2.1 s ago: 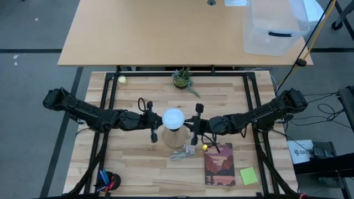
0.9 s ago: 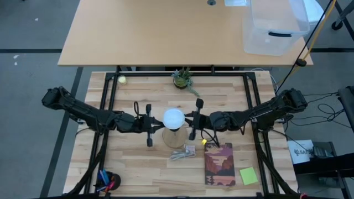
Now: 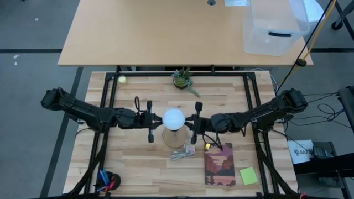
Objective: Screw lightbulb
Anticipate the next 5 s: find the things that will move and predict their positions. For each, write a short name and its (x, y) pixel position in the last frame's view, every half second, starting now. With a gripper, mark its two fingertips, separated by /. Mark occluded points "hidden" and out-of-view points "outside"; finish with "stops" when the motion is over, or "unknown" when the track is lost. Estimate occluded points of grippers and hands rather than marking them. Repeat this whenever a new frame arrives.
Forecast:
robot's left gripper: (169, 120)/(169, 120) (169, 117)/(169, 117) (165, 124)/(165, 124) (166, 126)/(166, 126) (167, 120)/(167, 120) (167, 115)/(167, 115) (165, 115)/(165, 115) (163, 122)/(163, 122) (167, 124)/(167, 124) (168, 117)/(168, 117) (168, 113)/(168, 113)
robot's right gripper: (178, 120)/(178, 120) (179, 123)/(179, 123) (181, 116)/(181, 116) (180, 114)/(180, 114) (180, 118)/(180, 118) (180, 123)/(180, 123) (182, 123)/(182, 123) (181, 114)/(181, 114) (181, 114)/(181, 114) (181, 119)/(181, 119) (182, 123)/(182, 123)

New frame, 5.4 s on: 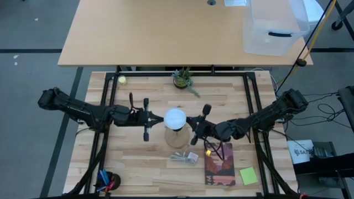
robot's right gripper: (183, 117)/(183, 117) (183, 111)/(183, 111) (183, 112)/(183, 112) (183, 117)/(183, 117) (184, 119)/(184, 119) (185, 111)/(185, 111) (184, 110)/(184, 110) (184, 114)/(184, 114) (185, 118)/(185, 118) (186, 114)/(186, 114) (186, 109)/(186, 109)

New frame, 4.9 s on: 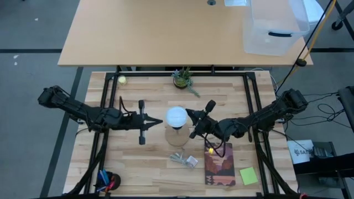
robot's left gripper: (162, 122)/(162, 122) (165, 117)/(165, 117) (166, 110)/(166, 110) (165, 108)/(165, 108) (163, 126)/(163, 126) (167, 120)/(167, 120) (168, 118)/(168, 118) (168, 108)/(168, 108) (164, 109)/(164, 109) (165, 121)/(165, 121) (167, 119)/(167, 119)
robot's right gripper: (186, 110)/(186, 110) (186, 111)/(186, 111) (186, 116)/(186, 116) (187, 120)/(187, 120) (187, 110)/(187, 110) (187, 108)/(187, 108) (188, 112)/(188, 112) (187, 121)/(187, 121) (187, 119)/(187, 119) (186, 107)/(186, 107) (185, 110)/(185, 110)

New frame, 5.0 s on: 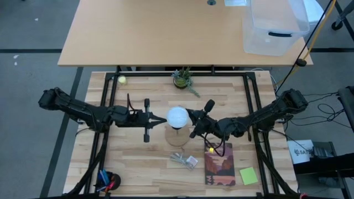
bundled power cord with tag: (184, 160) (184, 160) (177, 161) stops
robot's left gripper: (167, 119)/(167, 119) (168, 111)/(168, 111) (166, 106)/(166, 106) (164, 121)/(164, 121) (168, 121)/(168, 121) (168, 113)/(168, 113) (168, 105)/(168, 105) (164, 118)/(164, 118) (166, 118)/(166, 118) (167, 116)/(167, 116) (166, 108)/(166, 108)
robot's right gripper: (185, 110)/(185, 110) (186, 116)/(186, 116) (186, 121)/(186, 121) (186, 110)/(186, 110) (186, 109)/(186, 109) (187, 114)/(187, 114) (186, 122)/(186, 122) (187, 111)/(187, 111) (185, 108)/(185, 108) (186, 109)/(186, 109) (185, 116)/(185, 116)

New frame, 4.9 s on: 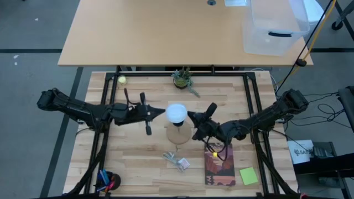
bundled power cord with tag: (177, 161) (176, 162) (176, 162) (176, 162) (176, 162) (175, 162) (157, 151) (153, 148) stops
robot's left gripper: (166, 110)/(166, 110) (165, 105)/(165, 105) (164, 120)/(164, 120) (170, 122)/(170, 122) (170, 123)/(170, 123) (170, 118)/(170, 118) (169, 109)/(169, 109) (165, 118)/(165, 118) (166, 121)/(166, 121) (169, 119)/(169, 119) (170, 113)/(170, 113)
robot's right gripper: (186, 113)/(186, 113) (186, 121)/(186, 121) (187, 121)/(187, 121) (186, 110)/(186, 110) (185, 108)/(185, 108) (185, 111)/(185, 111) (185, 118)/(185, 118) (187, 117)/(187, 117) (189, 109)/(189, 109) (189, 110)/(189, 110) (190, 112)/(190, 112)

